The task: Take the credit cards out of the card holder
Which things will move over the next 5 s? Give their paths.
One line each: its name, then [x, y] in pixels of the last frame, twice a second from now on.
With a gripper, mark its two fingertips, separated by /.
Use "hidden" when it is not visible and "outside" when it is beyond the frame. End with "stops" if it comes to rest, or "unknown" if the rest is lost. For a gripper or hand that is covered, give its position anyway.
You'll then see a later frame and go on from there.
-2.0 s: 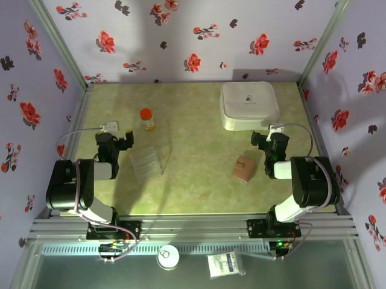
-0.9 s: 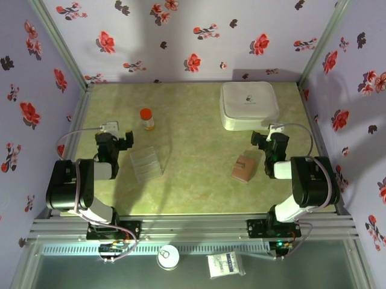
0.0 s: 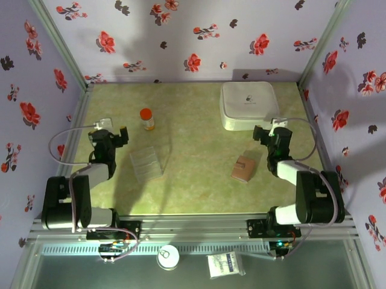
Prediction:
clear plastic tray: [146, 164] [146, 164] [146, 164] [146, 164] [146, 164] [146, 164] [147, 163] [148, 158] [170, 137] [194, 119] [196, 124]
robot's left gripper: [99, 131]/[121, 128] [106, 123]/[129, 119] [113, 151]/[134, 143] [123, 160]/[138, 154] [127, 159]/[136, 155] [131, 165]/[136, 163] [133, 166]/[134, 165] [135, 163]/[135, 163] [158, 140]/[158, 140] [183, 119]/[183, 119] [184, 122]/[184, 122]
robot's right gripper: [261, 127]/[281, 130] [245, 120]/[264, 121] [226, 134]/[243, 136] [226, 139]/[241, 141] [218, 136]/[233, 138] [217, 138]/[232, 140] [220, 139]/[233, 142] [222, 139]/[236, 141] [227, 141]/[242, 143] [233, 142]/[250, 145] [238, 144]/[255, 147]

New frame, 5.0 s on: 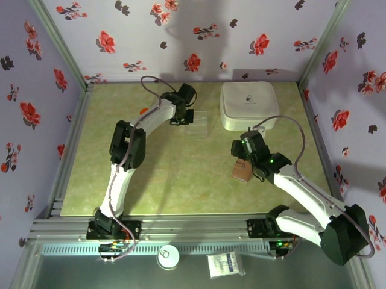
brown card holder: [243, 169] [243, 169] [243, 169] [243, 169] [243, 169] [225, 170] [199, 171] [196, 174] [198, 179] [200, 184] [196, 189]
robot's left gripper: [184, 123]/[184, 123] [184, 123]/[186, 123] [181, 122]/[185, 122] [173, 128]/[180, 128] [169, 135]/[177, 135] [165, 139]/[173, 139] [147, 144]/[155, 143] [147, 144]/[154, 142] [149, 143]/[156, 141] stops
robot's right gripper: [238, 144]/[255, 147] [239, 146]/[257, 149] [242, 150]/[261, 156] [239, 162]/[259, 170] [234, 163]/[252, 171] [218, 165]/[233, 170] [187, 167]/[205, 169] [195, 161]/[213, 163] [207, 166]/[225, 168] [212, 176]/[230, 177] [208, 184]/[227, 182]

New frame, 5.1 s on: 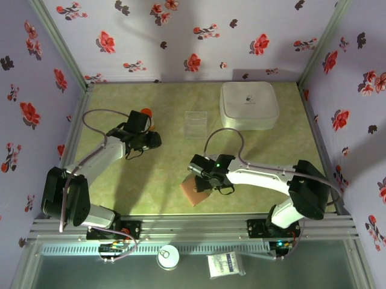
brown card holder: [195, 190] [195, 190] [195, 190] [195, 190] [195, 191] [197, 188] [194, 173] [196, 168] stops
robot's left gripper: [150, 143]/[158, 141] [136, 149]/[146, 144] [136, 153]/[146, 148] [136, 152]/[146, 147] [136, 152]/[147, 147] [137, 153]/[147, 148] [141, 151]/[151, 146] [145, 150]/[155, 145] [153, 150]/[163, 146] [174, 156]/[176, 155] [182, 162]/[182, 162]
robot's right gripper: [203, 185]/[223, 182] [182, 195]/[202, 186] [184, 197]/[203, 186] [186, 195]/[204, 184] [187, 196]/[202, 186] [188, 192]/[203, 184] [186, 173]/[202, 171] [188, 169]/[204, 168] [189, 168]/[209, 168] [200, 159]/[215, 160] [200, 165]/[207, 165]

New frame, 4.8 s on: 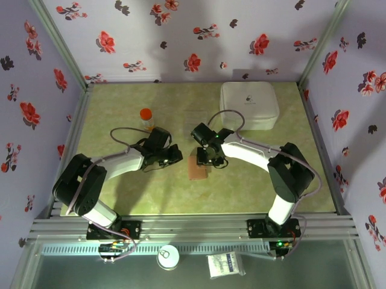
robot's left gripper: [182, 158]/[182, 158] [183, 164]/[183, 164] [184, 165]/[184, 165] [191, 167]/[191, 167] [192, 168]/[192, 168] [192, 168]/[192, 168] [192, 168]/[192, 168] [192, 168]/[192, 168] [184, 161]/[185, 161] [171, 153]/[172, 153] [168, 153]/[169, 152]
robot's right gripper: [202, 162]/[210, 163] [196, 167]/[203, 167] [196, 167]/[202, 167] [198, 167]/[200, 167] [200, 167]/[202, 167] [207, 167]/[211, 167] [206, 168]/[210, 168] [208, 168]/[210, 169] [211, 166]/[212, 166] [212, 160]/[213, 160] [207, 155]/[208, 155]

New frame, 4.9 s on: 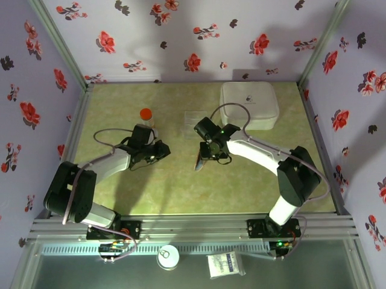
brown card holder: [200, 160] [195, 161] [192, 163] stops
robot's left gripper: [168, 153]/[170, 152] [168, 153]/[169, 152] [177, 159]/[178, 159] [180, 161]/[180, 161] [177, 163]/[177, 163] stops
robot's right gripper: [209, 156]/[210, 156] [195, 155]/[196, 155] [208, 158]/[208, 158] [215, 161]/[216, 161] [213, 164]/[213, 164] [215, 166]/[215, 166] [215, 166]/[216, 166] [218, 166]/[224, 166] [220, 167]/[229, 167] [218, 163]/[228, 162] [210, 157]/[219, 157]

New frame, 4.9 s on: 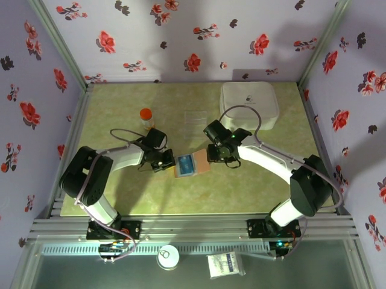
robot's left gripper: [174, 165]/[174, 165] [176, 163]/[176, 163] [177, 160]/[177, 160] [182, 163]/[182, 163] stops
robot's right gripper: [212, 157]/[222, 157] [199, 155]/[208, 156] [187, 156]/[194, 158] [189, 162]/[194, 163] [190, 163]/[193, 163] [191, 163]/[195, 164] [193, 163]/[197, 164] [190, 161]/[194, 162] [191, 163]/[195, 164] [192, 162]/[196, 163] [189, 162]/[193, 163]

